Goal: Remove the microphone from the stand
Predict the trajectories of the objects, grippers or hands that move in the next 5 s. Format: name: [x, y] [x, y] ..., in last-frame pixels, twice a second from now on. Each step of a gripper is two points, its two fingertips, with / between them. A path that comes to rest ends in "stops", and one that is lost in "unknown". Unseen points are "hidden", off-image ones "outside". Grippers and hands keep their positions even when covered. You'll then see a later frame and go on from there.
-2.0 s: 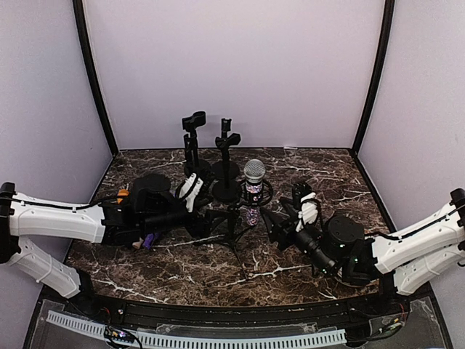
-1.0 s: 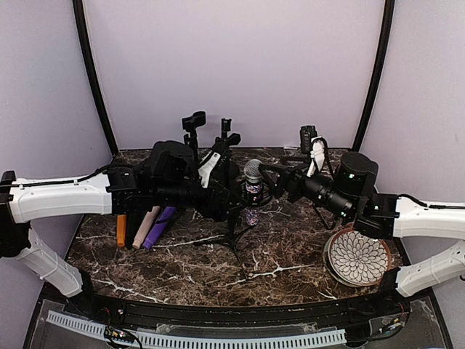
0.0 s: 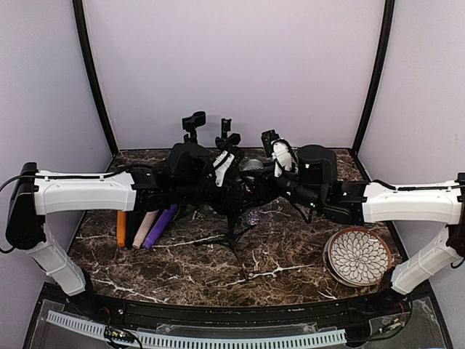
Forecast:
glittery microphone with silver head: [254, 191] [254, 191] [254, 190] [256, 190] [258, 189] [261, 186] [261, 171] [266, 158] [283, 141] [295, 131] [270, 138]
robot's left gripper: [234, 187]/[255, 201] [237, 187]/[257, 200] [238, 187]/[257, 199] [240, 186]/[258, 198] [241, 186]/[259, 197] [242, 185]/[259, 197] [242, 185]/[260, 196] [242, 185]/[260, 196] [242, 184]/[260, 196] [235, 168]/[255, 186] [217, 142]/[230, 160]
robot's right gripper: [242, 174]/[256, 168] [242, 174]/[256, 167] [243, 172]/[257, 166] [245, 171]/[259, 165] [246, 171]/[261, 164] [249, 169]/[263, 163] [252, 150]/[266, 144] [257, 137]/[272, 132] [286, 107]/[300, 104] [299, 105]/[312, 104] [278, 103]/[284, 100]

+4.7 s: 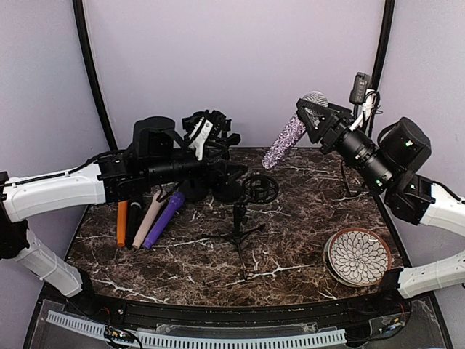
glittery microphone with silver head: [294, 129] [254, 145] [229, 161] [226, 165] [208, 182] [184, 208] [177, 219] [176, 221] [175, 224] [176, 227] [177, 229]
robot's left gripper: [225, 149]/[246, 168] [215, 143]/[224, 162] [226, 159]/[224, 177] [234, 172]/[233, 181] [226, 179]/[228, 186] [175, 214]/[184, 217] [177, 219]/[187, 223] [172, 223]/[182, 228] [169, 224]/[181, 231] [173, 221]/[185, 229] [173, 168]/[192, 176]
robot's right gripper: [299, 102]/[311, 101] [261, 111]/[264, 107] [234, 129]/[234, 125] [231, 131]/[231, 127] [237, 126]/[245, 117] [286, 113]/[308, 114] [313, 117]/[337, 123] [310, 120]/[335, 126] [309, 121]/[333, 127] [315, 120]/[340, 127] [304, 131]/[332, 135]

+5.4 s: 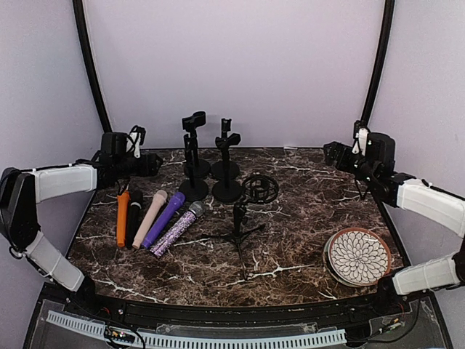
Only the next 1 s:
robot's left gripper: [145, 161]/[163, 161] [99, 180]/[117, 175] [91, 192]/[112, 189]
robot's right gripper: [324, 147]/[347, 153] [368, 167]/[389, 177] [374, 183]/[397, 191]

